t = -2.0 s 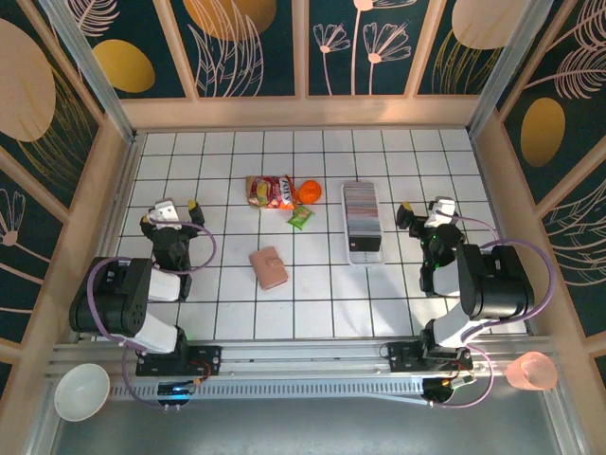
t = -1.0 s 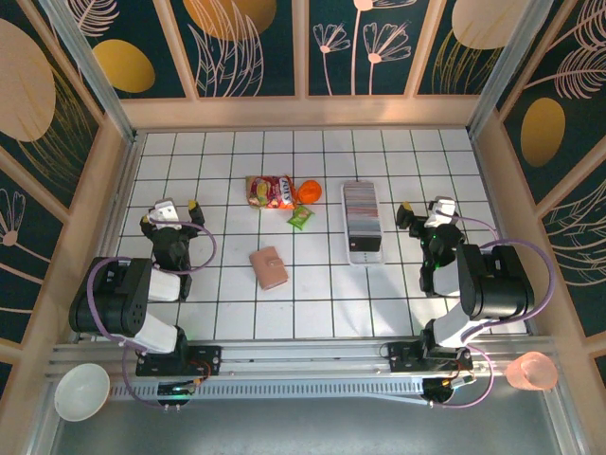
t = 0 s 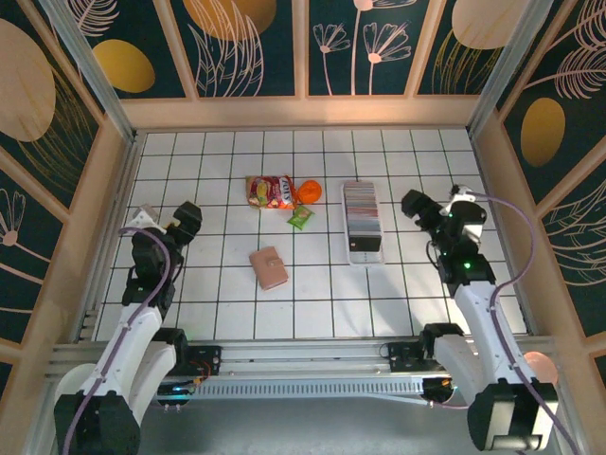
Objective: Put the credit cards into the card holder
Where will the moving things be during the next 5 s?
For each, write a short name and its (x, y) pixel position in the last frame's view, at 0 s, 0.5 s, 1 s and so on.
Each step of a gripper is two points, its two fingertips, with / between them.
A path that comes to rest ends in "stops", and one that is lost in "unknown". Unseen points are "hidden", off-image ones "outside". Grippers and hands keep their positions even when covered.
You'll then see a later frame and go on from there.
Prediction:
pink card holder: (269, 267) (269, 267) (269, 267) (269, 268) (269, 268) (270, 268) (273, 266) (271, 231) (273, 220) stops
robot's left gripper: (174, 222)/(190, 204) (238, 257)/(252, 246) (237, 270)/(250, 261) (242, 275)/(255, 267) (246, 276)/(257, 270) (256, 277)/(264, 272) (264, 272)/(264, 272) (261, 238)/(261, 238) (262, 227)/(262, 227) stops
robot's right gripper: (410, 194)/(432, 209) (314, 241)/(321, 242) (280, 249)/(281, 249) (278, 255)/(279, 255) (279, 259)/(280, 259) (281, 259)/(281, 259) (285, 260)/(286, 260) (286, 217)/(302, 215) (277, 220)/(290, 219) (271, 222)/(286, 222) (273, 223)/(287, 223)

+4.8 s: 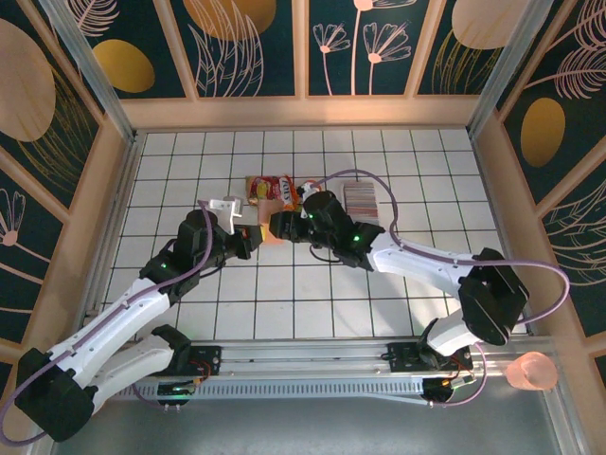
pink card holder: (272, 222) (270, 222) (270, 222) (275, 226) (281, 233) (283, 254) (284, 270) (277, 271) (272, 272) (280, 271) (289, 270)
robot's left gripper: (262, 229)/(262, 229) (260, 229)/(260, 229) (260, 229)/(260, 229) (267, 232)/(267, 232) (271, 237)/(271, 237) (274, 246)/(274, 246) (267, 277)/(277, 274) (253, 258)/(273, 253) (248, 255)/(265, 251) (248, 258)/(260, 254) (249, 253)/(265, 247)
robot's right gripper: (272, 222)/(287, 222) (289, 226)/(299, 226) (293, 229)/(305, 230) (296, 218)/(310, 219) (303, 230)/(310, 231) (304, 239)/(305, 239) (306, 272)/(306, 272) (301, 265)/(301, 265) (303, 265)/(304, 265) (318, 268)/(319, 268) (319, 269)/(319, 269)

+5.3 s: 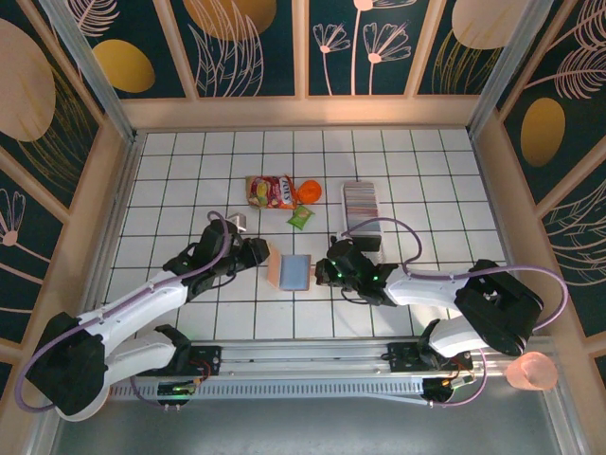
robot's left gripper: (261, 250)/(267, 247) (267, 255)/(274, 253) (253, 261)/(264, 258) (258, 268)/(263, 266) (261, 271)/(262, 271) (262, 273)/(263, 272) (263, 273)/(263, 273) (261, 276)/(261, 276) stops
robot's right gripper: (319, 268)/(319, 268) (318, 264)/(318, 264) (319, 264)/(319, 264) (314, 259)/(321, 260) (308, 253)/(320, 253) (294, 271)/(306, 271) (292, 277)/(305, 277) (285, 276)/(298, 276) (276, 275)/(288, 276) (266, 272)/(277, 274) (256, 269)/(267, 271)

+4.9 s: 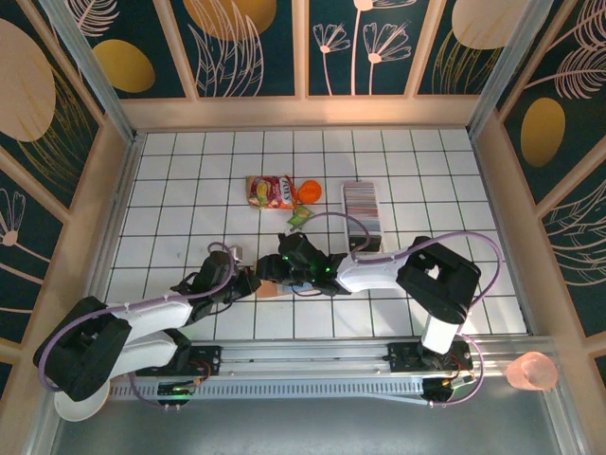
robot's left gripper: (259, 279)/(259, 279) (258, 278)/(258, 278) (249, 278)/(260, 273) (230, 263)/(242, 258) (246, 271)/(256, 268) (250, 271)/(260, 268) (246, 274)/(259, 271) (244, 276)/(258, 273) (245, 279)/(257, 276) stops
robot's right gripper: (258, 270)/(269, 272) (249, 256)/(260, 258) (284, 255)/(294, 257) (291, 257)/(299, 258) (296, 233)/(309, 218) (353, 240)/(361, 204) (366, 250)/(365, 217) (362, 245)/(358, 215) (361, 242)/(357, 217) (362, 241)/(359, 224) (362, 239)/(361, 231)

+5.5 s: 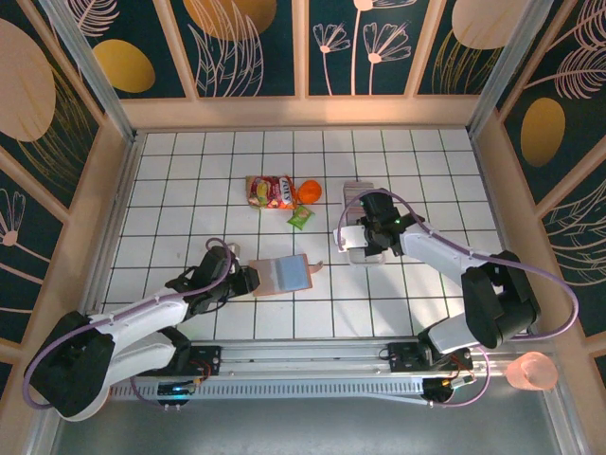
black credit card: (365, 244) (365, 243) (365, 243) (365, 238) (363, 235) (315, 255) (291, 268) (287, 272) stops
robot's right gripper: (363, 237)/(362, 232) (363, 236)/(362, 232) (363, 234)/(363, 232) (365, 231)/(365, 231) (346, 214)/(346, 213) (309, 250)/(309, 250) (295, 265)/(295, 265) stops

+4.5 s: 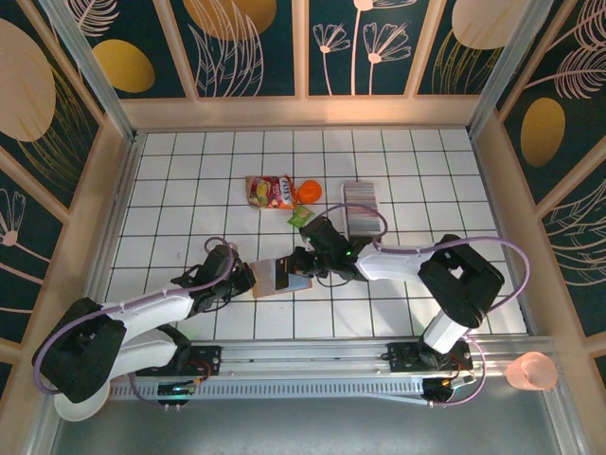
black credit card: (283, 273) (285, 270) (286, 271) (284, 274) (282, 277) (283, 277) (282, 277) (279, 277) (275, 278) (269, 278) (265, 278)
robot's right gripper: (288, 268)/(288, 268) (290, 265)/(290, 265) (291, 267)/(291, 267) (288, 269)/(288, 269) (286, 271)/(286, 271) (291, 273)/(291, 273) (289, 273)/(289, 273) (286, 272)/(286, 272) (283, 273)/(283, 273) (276, 273)/(276, 273) (274, 273)/(277, 274)

